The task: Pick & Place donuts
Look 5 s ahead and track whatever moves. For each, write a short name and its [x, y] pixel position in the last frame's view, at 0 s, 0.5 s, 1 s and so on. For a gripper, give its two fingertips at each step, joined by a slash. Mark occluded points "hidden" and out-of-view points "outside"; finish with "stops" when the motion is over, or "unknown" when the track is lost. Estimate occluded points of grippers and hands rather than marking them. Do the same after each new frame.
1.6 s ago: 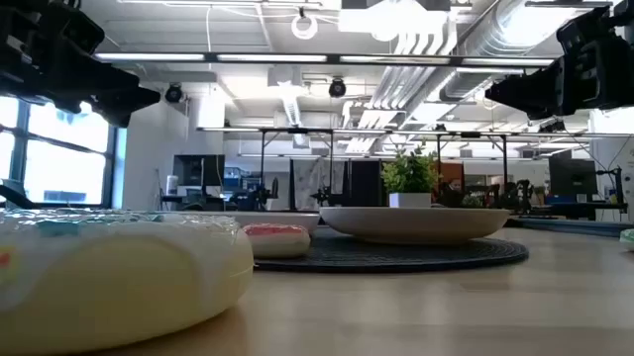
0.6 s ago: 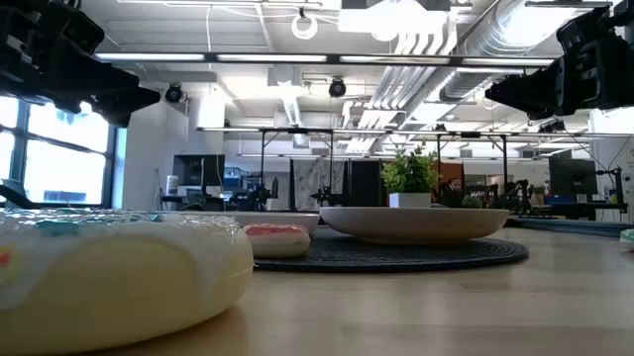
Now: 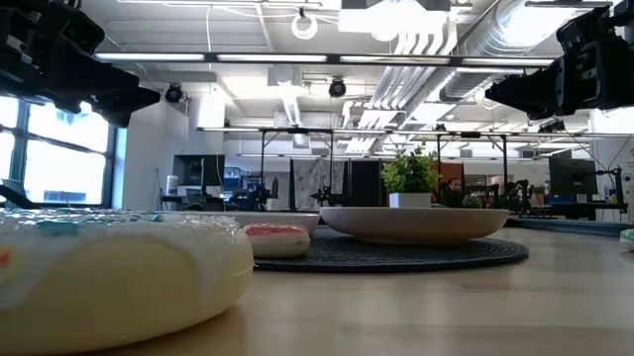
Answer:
robot's left gripper: [157, 97]/[137, 83] [157, 97]/[137, 83] [157, 97]/[137, 83] [157, 97]/[137, 83] [157, 97]/[137, 83] [157, 98]/[136, 84] [156, 91]/[135, 73] [161, 57]/[147, 31] [111, 109]/[97, 87] [28, 162]/outside outside
robot's right gripper: [492, 92]/[487, 96] [492, 92]/[487, 96] [492, 92]/[487, 96] [492, 92]/[487, 96] [492, 92]/[487, 96] [492, 91]/[487, 95] [492, 83]/[487, 86] [491, 52]/[488, 58] [480, 72]/[479, 78] stops

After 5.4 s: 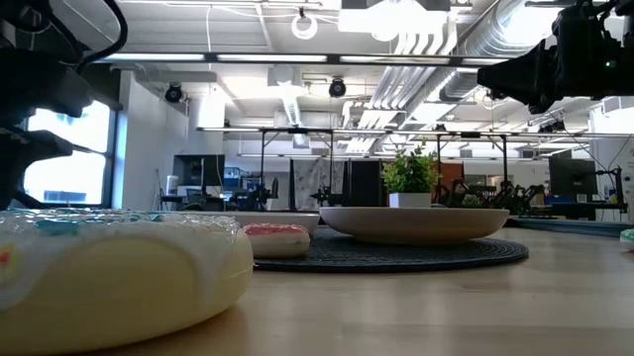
large pale pink donut: hidden hidden [148, 89] [233, 179] [238, 215] stops
robot's left gripper: outside outside [170, 85]/[169, 85] [234, 172]/[235, 172] [238, 210]/[239, 210] [240, 207]/[243, 208] [234, 190]/[238, 190] [237, 144]/[223, 129] [258, 107]/[248, 87] [206, 139]/[183, 107] [158, 273]/[134, 268]
robot's right gripper: [478, 73]/[478, 79] [478, 73]/[478, 79] [481, 57]/[480, 63] [481, 54]/[481, 61] [482, 53]/[481, 60] [482, 53]/[481, 60] [482, 53]/[481, 60] [482, 53]/[481, 60] [484, 40]/[480, 50] [432, 31]/[427, 41] [388, 32]/[384, 40]

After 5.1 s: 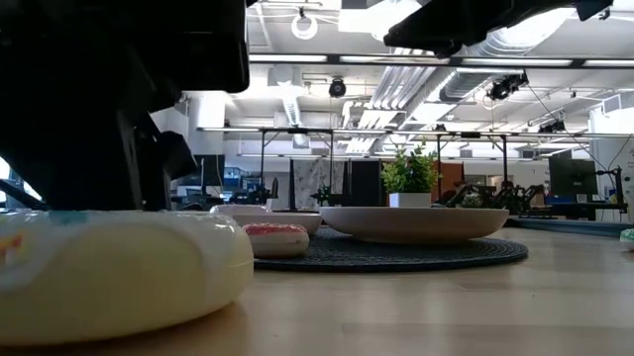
large white sprinkled donut: [109, 275] [209, 199] [264, 184] [279, 192] [285, 197] [287, 197] [286, 198] [293, 196] [290, 197] [285, 199] [281, 201]
robot's left gripper: [159, 276]/[137, 273] [219, 169]/[219, 169] [261, 173]/[261, 173] [272, 186]/[272, 186] [274, 187]/[275, 186] [277, 186]/[284, 184] [269, 188]/[276, 187] [279, 184]/[286, 183] [283, 183]/[289, 182] [269, 188]/[275, 188] [270, 187]/[277, 187]

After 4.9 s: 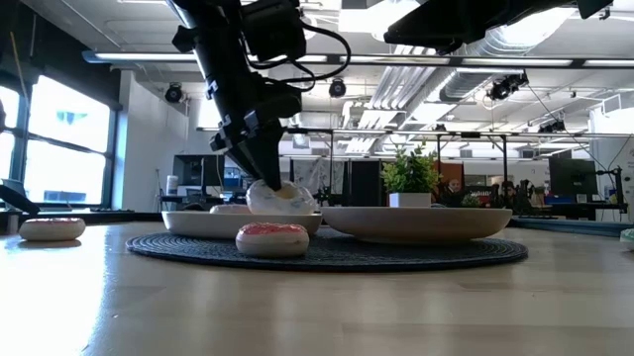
large light blue drizzled donut: hidden hidden hidden hidden hidden hidden hidden hidden [431, 56] [345, 90] [249, 151]
robot's left gripper: [271, 187]/[277, 187] [268, 187]/[280, 186] [276, 151]/[287, 143] [218, 112]/[227, 108] [159, 120]/[166, 114] [180, 117]/[188, 108] [181, 116]/[190, 106] [181, 117]/[190, 107] [176, 110]/[184, 96] [197, 72]/[205, 54] [193, 74]/[200, 56]
robot's right gripper: [387, 31]/[384, 37] [387, 31]/[383, 37] [385, 25]/[382, 30] [400, 35]/[395, 40] [515, 76]/[493, 88] outside outside outside [500, 64]/[499, 64] [364, 102]/[364, 102] [253, 134]/[253, 135]

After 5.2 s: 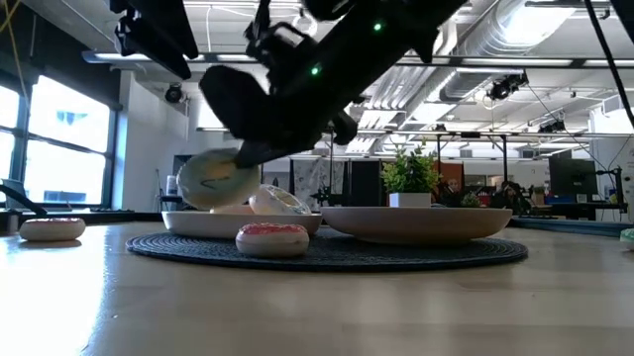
large light blue drizzled donut: [219, 179] [230, 193] [234, 199] stops
small red-iced donut: [272, 240] [272, 240] [272, 240] [272, 240] [272, 240] [272, 240] [272, 240] [272, 240] [272, 240] [293, 221] [371, 160]
robot's left gripper: [191, 75]/[197, 57] [185, 91]/[191, 78] [183, 100]/[189, 88] stops
robot's right gripper: [241, 161]/[241, 161] [249, 168]/[251, 168] [243, 172]/[257, 169] [268, 108]/[279, 114] [279, 149]/[288, 159] [282, 198]/[292, 206] [275, 198]/[285, 207] [269, 163]/[279, 171] [268, 227]/[279, 229] [273, 211]/[274, 212] [399, 159]/[399, 159]

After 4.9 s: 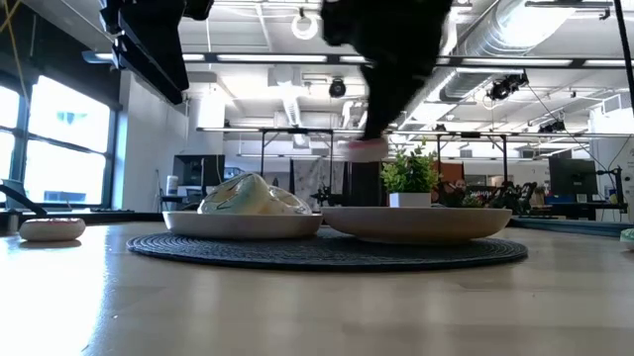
small red-iced donut: [363, 150] [403, 196] hidden hidden hidden hidden hidden hidden hidden hidden hidden
small pink-iced donut: [52, 229] [52, 229] [52, 229] [52, 229] [52, 229] [53, 230] [54, 229] [139, 167] [247, 120] [308, 158] [368, 196]
robot's left gripper: [181, 100]/[187, 88] [181, 100]/[186, 88] [182, 100]/[185, 88] [192, 96]/[193, 85] [90, 143]/[89, 142] [61, 211]/[62, 213] [62, 231]/[63, 234] [111, 198]/[111, 197] [277, 100]/[278, 99] [345, 172]/[346, 171] [378, 206]/[385, 204]
robot's right gripper: [370, 148]/[370, 148] [413, 203]/[413, 202] [414, 219]/[416, 215] [404, 183]/[409, 180] [388, 153]/[394, 153] [383, 150]/[389, 151] [382, 150]/[388, 150] [403, 119]/[407, 124] [490, 123]/[492, 126] [523, 174]/[527, 171] [541, 190]/[543, 185]

